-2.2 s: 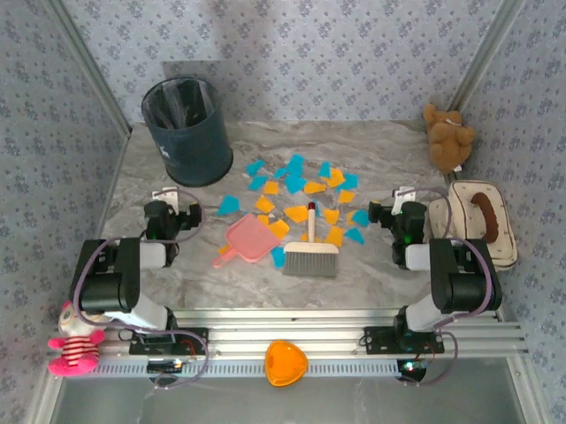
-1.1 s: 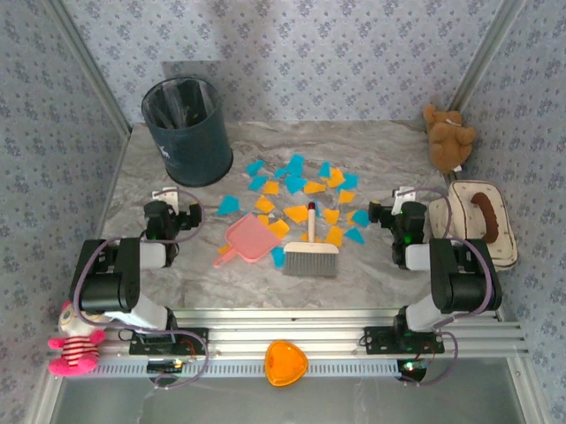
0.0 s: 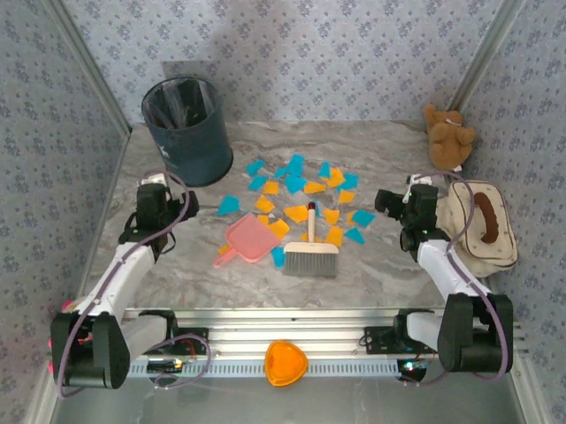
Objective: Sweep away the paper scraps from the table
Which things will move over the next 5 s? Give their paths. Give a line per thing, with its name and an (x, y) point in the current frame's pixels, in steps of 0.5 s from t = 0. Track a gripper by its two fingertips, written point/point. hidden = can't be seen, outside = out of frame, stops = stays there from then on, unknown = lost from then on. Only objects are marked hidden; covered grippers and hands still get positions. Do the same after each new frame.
hand brush with wooden handle: (310, 251) (310, 251) (310, 251) (310, 251) (310, 251) (310, 251) (310, 250) (310, 246) (311, 233) (312, 219) (315, 220)
robot's left gripper: (157, 206)/(188, 196) (213, 212)/(240, 209) (272, 211)/(291, 211) (297, 221)/(313, 222) (303, 227)/(316, 228) (305, 232)/(316, 233) (309, 234)/(315, 235) (313, 229)/(318, 230) (320, 203)/(324, 205) (321, 200)/(324, 203) (327, 201)/(330, 205)
robot's right gripper: (384, 193)/(415, 201) (367, 213)/(396, 221) (368, 216)/(397, 224) (370, 218)/(399, 227) (370, 220)/(399, 229) (370, 220)/(400, 230) (370, 222)/(399, 231) (369, 221)/(397, 231) (363, 208)/(385, 218) (342, 196)/(353, 202) (336, 187)/(343, 192)

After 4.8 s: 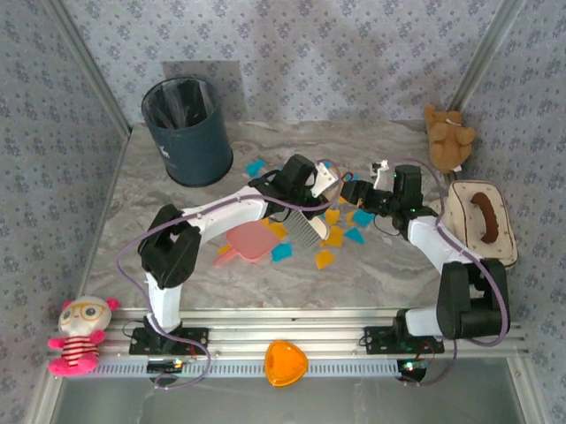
hand brush with wooden handle: (314, 219) (316, 221) (316, 221) (320, 220) (330, 218) (341, 215) (345, 217) (347, 217) stops
pink dustpan: (250, 239) (250, 239) (250, 239) (250, 239) (250, 239) (250, 239) (250, 239) (250, 239) (250, 239) (252, 238) (260, 230)
robot's left gripper: (324, 200)/(328, 204) (328, 203)/(332, 208) (329, 202)/(332, 207) (328, 200)/(335, 210) (303, 200)/(312, 214) (253, 217)/(266, 230) (221, 235)/(235, 246) (218, 247)/(232, 258) (219, 254)/(231, 263) (221, 256)/(228, 262) (230, 244)/(235, 250)
robot's right gripper: (338, 189)/(345, 194) (333, 188)/(338, 192) (325, 190)/(330, 193) (327, 189)/(331, 191) (347, 185)/(350, 187) (361, 186)/(365, 188) (364, 188)/(368, 191) (368, 189)/(372, 192) (369, 189)/(373, 192) stops

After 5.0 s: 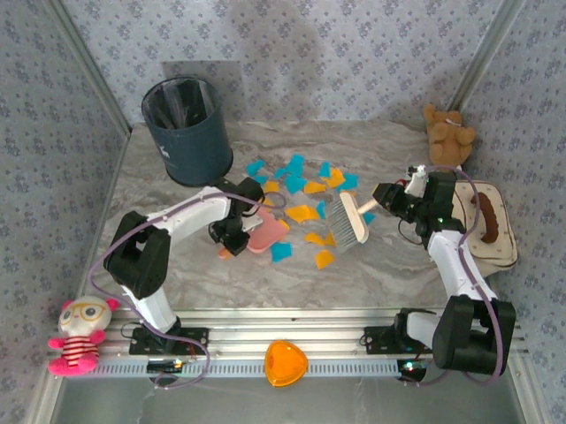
hand brush with wooden handle: (351, 217) (355, 219) (357, 224) (357, 224) (357, 224) (357, 224) (357, 224) (345, 228) (332, 233) (341, 227) (350, 219)
pink dustpan: (258, 231) (285, 221) (295, 223) (295, 223) (295, 222) (296, 221) (296, 220) (290, 217) (283, 214) (286, 224) (290, 235)
orange paper scrap: (325, 259) (325, 259) (325, 259) (325, 259) (325, 259) (325, 259) (325, 259) (325, 259) (325, 259) (330, 254) (336, 248)
robot's left gripper: (228, 246)/(234, 252) (254, 229)/(258, 235) (265, 228)/(269, 235) (262, 229)/(270, 241) (263, 232)/(269, 243) (264, 233)/(270, 243) (267, 233)/(271, 239) (261, 223)/(265, 230) (248, 226)/(252, 233) (245, 241)/(248, 249) (252, 244)/(254, 251)
robot's right gripper: (373, 190)/(376, 193) (377, 190)/(381, 193) (380, 196)/(384, 199) (381, 197)/(384, 200) (381, 197)/(384, 200) (381, 197)/(384, 200) (381, 197)/(384, 200) (375, 198)/(379, 201) (348, 203)/(352, 206) (348, 202)/(352, 203) (365, 193)/(371, 195)

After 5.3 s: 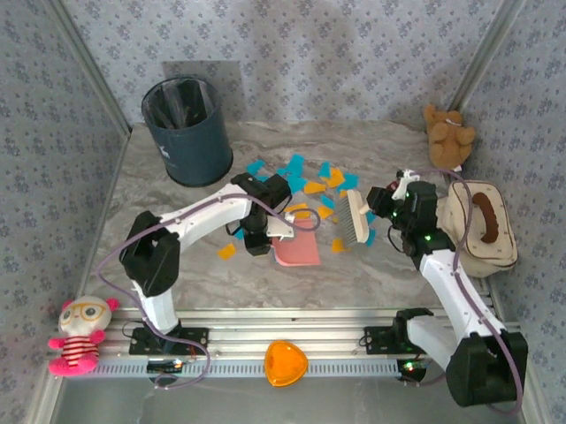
hand brush with wooden handle: (356, 215) (382, 223) (393, 227) (381, 229) (365, 231) (352, 233) (341, 233) (339, 230) (359, 217) (359, 211) (350, 219)
pink dustpan: (293, 242) (298, 248) (302, 248) (304, 247) (304, 246) (304, 243) (305, 241) (304, 241) (298, 236) stops
blue paper scrap: (369, 236) (368, 236) (368, 236) (363, 237) (356, 238) (340, 241) (322, 243) (317, 244) (310, 239) (310, 235) (308, 235)
blue paper scrap: (364, 216) (364, 216) (364, 216) (358, 216) (350, 216) (335, 218) (323, 218) hidden (329, 220) (329, 220) (321, 225)
orange paper scrap: (341, 245) (341, 245) (341, 245) (339, 245) (338, 246) (327, 249) (309, 249) (303, 250) (297, 245) stops
orange paper scrap: hidden (352, 227) (353, 227) (348, 229) (342, 231) (326, 231) (315, 230) (313, 230) (305, 224) stops
orange paper scrap: hidden (346, 210) (346, 210) (343, 210) (341, 209) (335, 208) (331, 207) hidden (334, 208) (334, 208) (324, 214)
robot's left gripper: (258, 245)/(259, 252) (264, 251)/(265, 257) (269, 251)/(270, 257) (270, 252)/(272, 258) (271, 250)/(273, 257) (273, 247)/(275, 253) (273, 245)/(275, 252) (271, 248)/(273, 254) (265, 243)/(267, 249) stops
robot's right gripper: (371, 190)/(377, 192) (388, 198)/(396, 199) (398, 199)/(406, 200) (377, 202)/(385, 202) (358, 206)/(365, 205) (347, 206)/(354, 206) (338, 208)/(345, 207) (341, 204)/(348, 203) (362, 191)/(369, 191) (356, 185)/(364, 184) (343, 190)/(350, 189)

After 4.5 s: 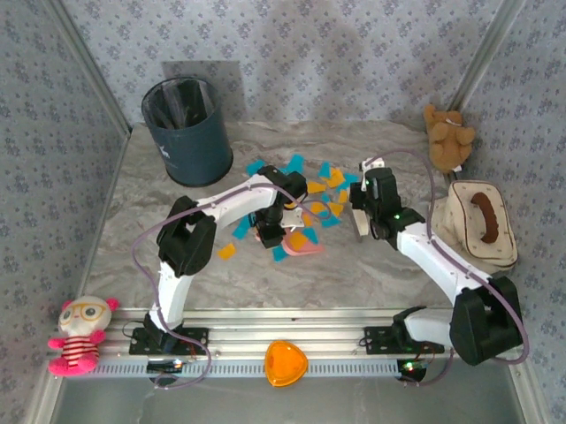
hand brush with wooden handle: (359, 211) (350, 219) (342, 227) (352, 217) (347, 220) (337, 224) (331, 227) (333, 225) (337, 222) (333, 223) (328, 224)
blue paper scrap: (329, 220) (321, 225) (315, 230) (314, 231) (314, 231) (312, 231) (309, 234) stops
orange paper scrap: (334, 208) (324, 214) (316, 219) (316, 221) (316, 221) (312, 221) stops
robot's right gripper: (357, 185)/(364, 184) (343, 190)/(350, 189) (334, 202)/(341, 199) (347, 193)/(355, 192) (341, 195)/(348, 194) (329, 200)/(336, 199) (325, 202)/(331, 200) (326, 200)/(333, 198) (339, 194)/(346, 193) (332, 191)/(338, 190) (323, 196)/(330, 195)

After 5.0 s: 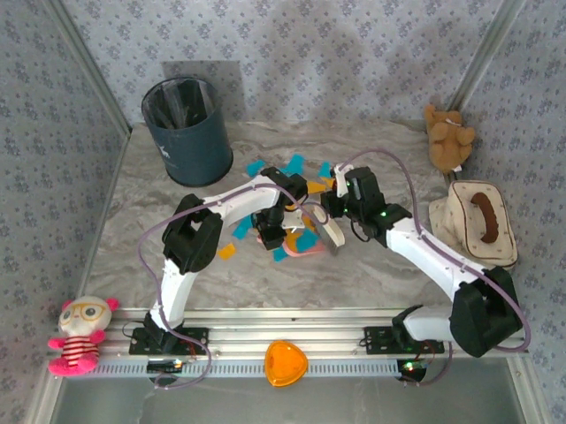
hand brush with wooden handle: (328, 224) (341, 208) (341, 214) (339, 215) (337, 216) (335, 216) (329, 220) (328, 222) (343, 215) (355, 217) (359, 220)
pink dustpan: (297, 233) (296, 231) (296, 231) (296, 231) (296, 231) (296, 231) (296, 231) (297, 230) (299, 223) (299, 205) (295, 185)
blue paper scrap: (302, 242) (302, 240) (302, 240) (302, 240) (302, 240) (302, 240) (301, 240) (302, 240) (305, 233) (305, 213) (300, 192)
blue paper scrap: (309, 237) (308, 235) (308, 235) (308, 235) (308, 235) (309, 235) (308, 235) (308, 235) (311, 227) (311, 206) (306, 183)
orange paper scrap: (294, 241) (293, 238) (293, 238) (293, 238) (293, 238) (293, 238) (293, 238) (293, 238) (295, 231) (292, 213) (287, 194)
orange paper scrap: hidden hidden hidden hidden hidden hidden hidden hidden (295, 223) (290, 206) (283, 189)
orange paper scrap: (309, 221) (310, 219) (310, 219) (309, 219) (308, 219) (307, 219) (306, 220) (307, 220) (310, 212) (305, 191) (297, 169)
robot's left gripper: (265, 241)/(268, 247) (265, 240)/(268, 246) (264, 239)/(267, 245) (264, 239)/(267, 245) (264, 240)/(267, 246) (265, 240)/(268, 246) (265, 240)/(268, 246) (265, 239)/(268, 245) (268, 237)/(271, 243) (270, 221)/(274, 226) (267, 208)/(272, 212)
robot's right gripper: (323, 196)/(330, 195) (338, 184)/(345, 183) (336, 187)/(343, 186) (325, 198)/(332, 196) (331, 195)/(338, 194) (332, 190)/(339, 190) (324, 195)/(331, 194) (324, 195)/(331, 194) (347, 190)/(354, 190) (365, 191)/(372, 191) (360, 197)/(367, 196)

